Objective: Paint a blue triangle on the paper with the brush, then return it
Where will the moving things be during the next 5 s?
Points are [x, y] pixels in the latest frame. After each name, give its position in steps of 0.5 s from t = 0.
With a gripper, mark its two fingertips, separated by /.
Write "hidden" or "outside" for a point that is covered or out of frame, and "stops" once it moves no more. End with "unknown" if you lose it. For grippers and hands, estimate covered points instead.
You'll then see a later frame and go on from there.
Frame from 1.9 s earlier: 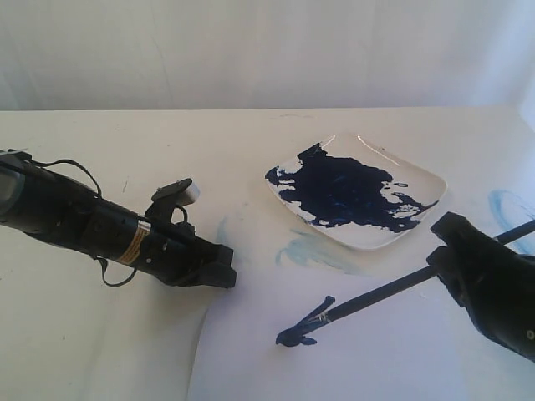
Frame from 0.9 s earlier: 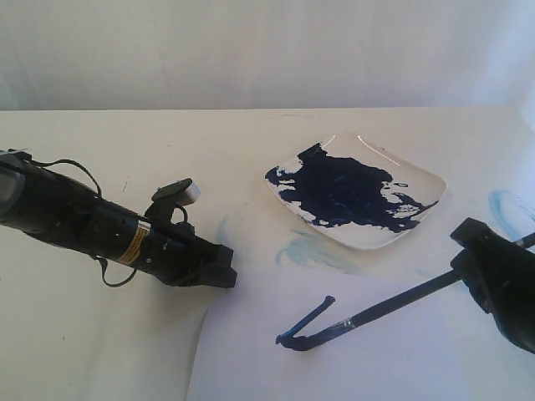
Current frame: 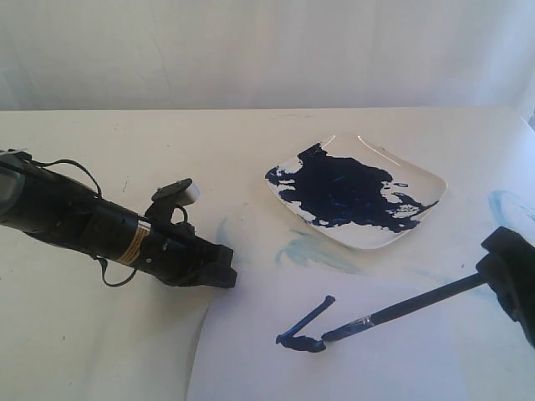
black paintbrush: [442, 293] [435, 237] [472, 204] [509, 170] [480, 97] [361, 80] [340, 66] [387, 90] [414, 176] [441, 261] [434, 282]
robot's right gripper: [484, 263]/[493, 272] [462, 208]/[473, 215] [514, 110]/[530, 111] outside [476, 21]/[493, 18] [372, 18]/[387, 17] [369, 4]/[381, 8] [410, 34]/[421, 39] [460, 160]/[469, 165] [487, 221]/[495, 229] [456, 247]/[465, 254]

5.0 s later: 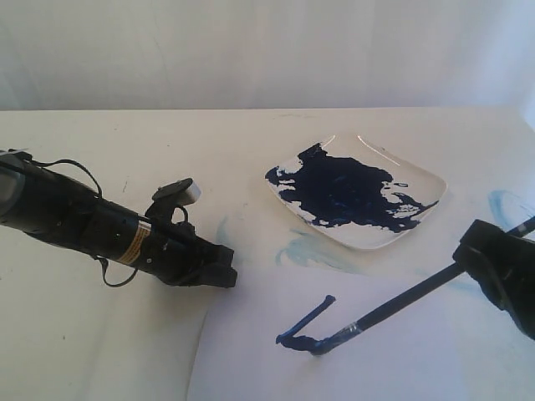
black paintbrush: [434, 282] [431, 272] [431, 263] [431, 260] [432, 260] [437, 268] [448, 282] [458, 296] [444, 232] [422, 149] [394, 102]
robot's right gripper: [456, 247]/[465, 254] [456, 238]/[465, 245] [437, 237]/[446, 244] [461, 228]/[470, 235] [442, 232]/[451, 239] [444, 236]/[453, 243] [448, 238]/[458, 244] [500, 244]/[510, 252] [487, 208]/[497, 214] [453, 102]/[466, 104] [384, 88]/[397, 85]

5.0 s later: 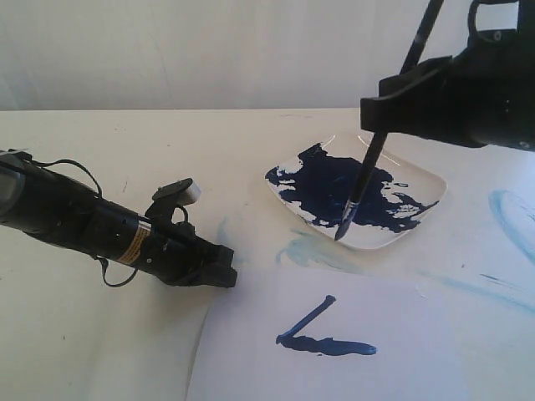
black paintbrush: [394, 102] [355, 123] [359, 124] [363, 144] [355, 159] [345, 171] [347, 183] [351, 194] [357, 203] [365, 207] [372, 215]
robot's right gripper: [384, 88]/[397, 85] [359, 96]/[369, 91] [353, 113]/[355, 106] [353, 127]/[355, 119] [345, 153]/[347, 146] [333, 161]/[335, 154] [337, 178]/[338, 171] [341, 187]/[342, 180] [346, 194]/[347, 188] [351, 200]/[353, 195] [360, 199]/[362, 193]

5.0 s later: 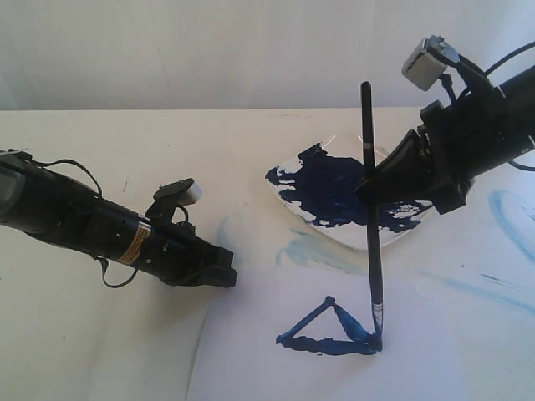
black paintbrush: [373, 216] [370, 211] [367, 202] [372, 135] [428, 69] [451, 82] [451, 146] [443, 132] [436, 161] [432, 181] [429, 191]
robot's right gripper: [360, 199]/[362, 193] [361, 200]/[363, 194] [355, 193]/[357, 187] [348, 178]/[350, 172] outside [499, 42]/[504, 51] [497, 127]/[500, 136] [490, 117]/[492, 127] [455, 160]/[457, 169] [452, 176]/[454, 185] [457, 185]/[459, 193]

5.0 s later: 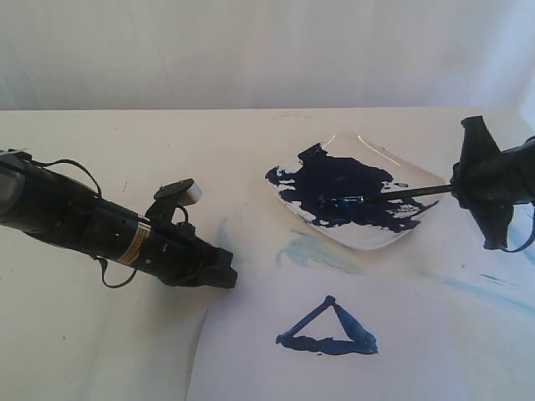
robot's left gripper: [235, 282]/[237, 281] [235, 282]/[237, 281] [234, 281]/[236, 281] [234, 281]/[236, 281] [234, 281]/[236, 281] [234, 281]/[236, 281] [234, 281]/[236, 281] [234, 281]/[236, 281] [234, 281]/[236, 281] [241, 275]/[243, 274] [200, 112]/[202, 111]
robot's right gripper: [457, 183]/[458, 192] [462, 188]/[463, 197] [463, 187]/[464, 196] [463, 187]/[465, 197] [460, 181]/[464, 199] [465, 74]/[465, 74] [456, 70]/[456, 70] outside outside outside outside

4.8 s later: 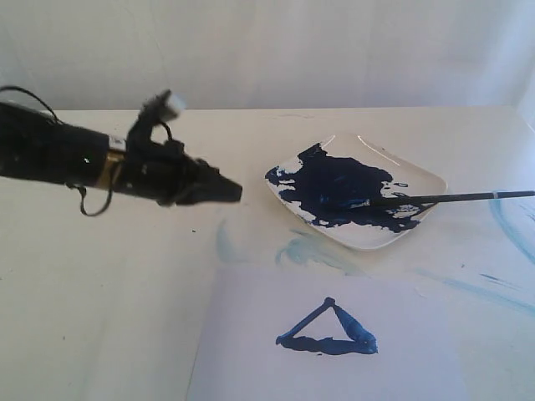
robot's left gripper: [244, 209]/[246, 208] outside outside outside outside outside outside outside outside outside outside

